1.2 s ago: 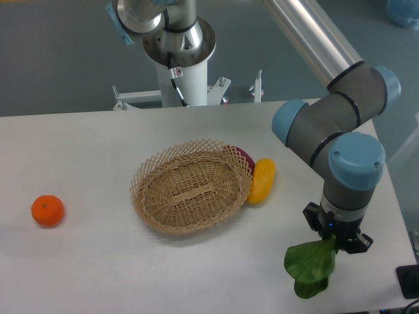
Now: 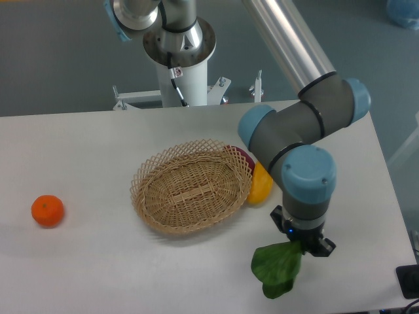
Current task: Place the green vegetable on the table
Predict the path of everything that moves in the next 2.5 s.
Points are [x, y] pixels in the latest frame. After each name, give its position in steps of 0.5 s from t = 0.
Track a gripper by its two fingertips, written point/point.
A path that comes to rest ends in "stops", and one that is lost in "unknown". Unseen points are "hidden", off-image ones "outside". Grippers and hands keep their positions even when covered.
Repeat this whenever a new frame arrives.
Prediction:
green leafy vegetable: [280, 266] [262, 266] [244, 266] [237, 269] [239, 273] [241, 277]
robot gripper: [295, 239]/[308, 246] [276, 241]/[289, 248] [257, 243]/[270, 250] [250, 244]/[267, 254] [253, 245]/[278, 260] [256, 246]/[289, 266]

